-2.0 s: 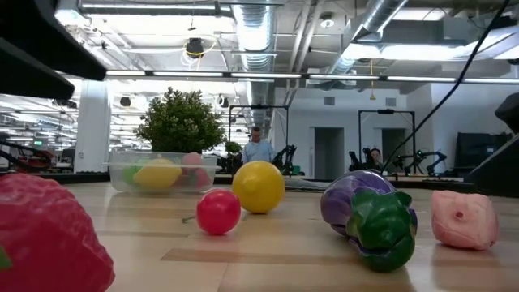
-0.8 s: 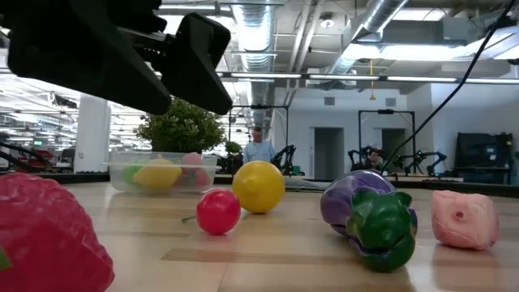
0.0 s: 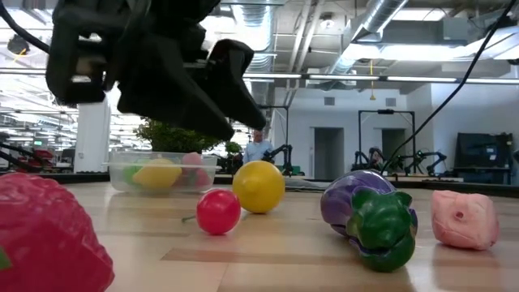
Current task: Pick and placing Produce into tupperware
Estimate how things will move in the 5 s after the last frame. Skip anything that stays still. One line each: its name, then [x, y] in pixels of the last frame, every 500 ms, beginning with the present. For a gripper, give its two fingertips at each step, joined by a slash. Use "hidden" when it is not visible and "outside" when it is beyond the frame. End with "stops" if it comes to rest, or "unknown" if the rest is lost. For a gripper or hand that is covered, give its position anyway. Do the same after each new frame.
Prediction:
yellow lemon: [259, 187] [259, 187] [259, 187] [256, 187] [248, 186] [248, 185] [253, 186] [252, 170] [238, 110] [216, 77] [193, 78]
robot's left gripper: [262, 124]/[232, 136] [258, 134]/[221, 157] [265, 111]/[220, 125] [278, 157]/[232, 172] [286, 175]/[233, 191] [282, 197]/[231, 211] [278, 199]/[236, 210] [269, 192]/[232, 204] [254, 119]/[226, 129] [229, 83]/[206, 90] [207, 97]/[187, 104]
robot's right gripper: outside outside/[508, 161] outside/[516, 163] outside outside outside outside outside outside outside outside

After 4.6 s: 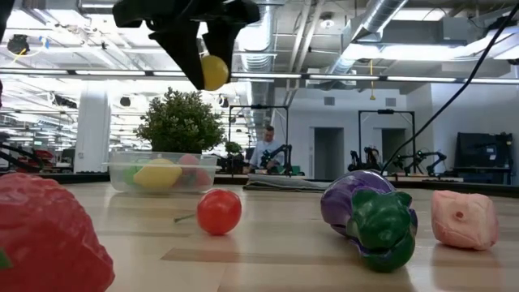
yellow lemon: [212, 73] [188, 80] [163, 87] [150, 109] [141, 129] hidden hidden hidden hidden hidden hidden
robot's left gripper: [225, 84]/[203, 90] [204, 96]/[185, 103] [178, 93]/[168, 102] [159, 115]/[155, 124] [151, 132]/[149, 144] [152, 142]/[150, 153] [162, 132]/[161, 144] [164, 102]/[149, 103] [149, 95]/[114, 93] [197, 103]/[138, 110] [219, 127]/[162, 133]

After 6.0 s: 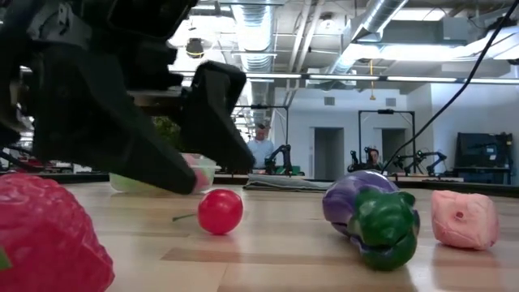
red cherry: [220, 212] [219, 212] [218, 212] [217, 212] [212, 196] [202, 157] [179, 130] [154, 124] [144, 128] hidden hidden
robot's left gripper: [251, 167]/[197, 188] [254, 192]/[202, 217] [260, 208]/[205, 237] [250, 215]/[215, 234] [252, 214]/[228, 229] [232, 151]/[217, 162] [195, 142]/[181, 151] [165, 116]/[155, 124] [149, 146]/[142, 155] [157, 138]/[151, 146] [161, 135]/[152, 148]

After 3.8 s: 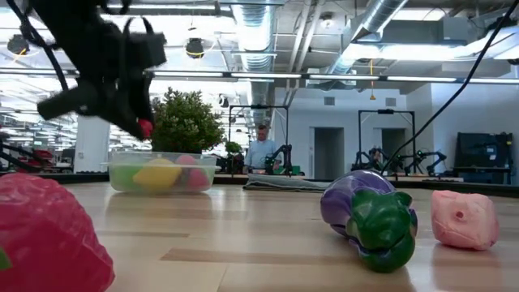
robot's left gripper: [154, 131]/[146, 139] [156, 143]/[149, 151] [159, 137]/[152, 147] [168, 117]/[156, 127] [152, 67]/[110, 61] [115, 119]/[13, 112] [70, 116]/outside [84, 176]/outside [79, 181]/outside [102, 173]/outside [127, 242]/outside

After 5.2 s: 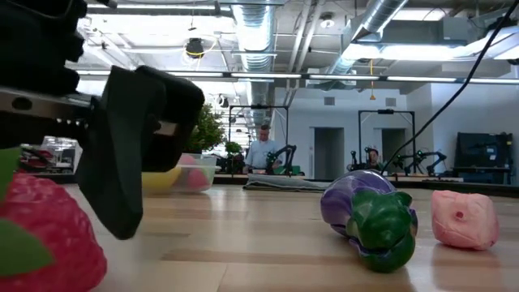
red strawberry with green leaves: [32, 238] [38, 238] [44, 237] [97, 233] [149, 229] [142, 230] [138, 230] [140, 230] [147, 229] [153, 229] [159, 205]
robot's left gripper: [133, 224]/outside [144, 223]/outside [109, 244]/outside [143, 236]/outside [192, 208]/[91, 236] [188, 218]/[57, 241] [207, 201]/[30, 226] [209, 198]/[31, 222] [227, 206]/[67, 233] [262, 281]/outside outside

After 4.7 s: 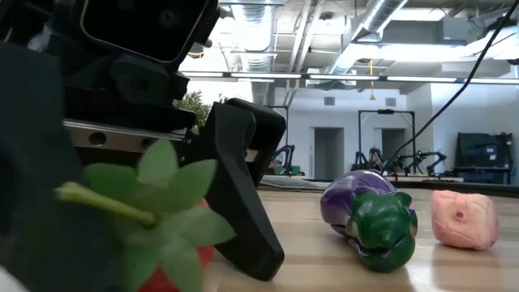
red strawberry with green leaves: [156, 229] [161, 189] [165, 149] [170, 109] [161, 106] [138, 110] [139, 105] [151, 118] [158, 130] hidden hidden
robot's left gripper: [251, 290]/outside [219, 283]/outside [218, 165]/[170, 175] [197, 129]/[175, 139] [180, 117]/[168, 127] [153, 119]/[146, 128] [153, 112]/[151, 117] [164, 124]/[164, 127] [176, 140]/[175, 143] [178, 138]/[176, 142] [177, 82]/[160, 75]

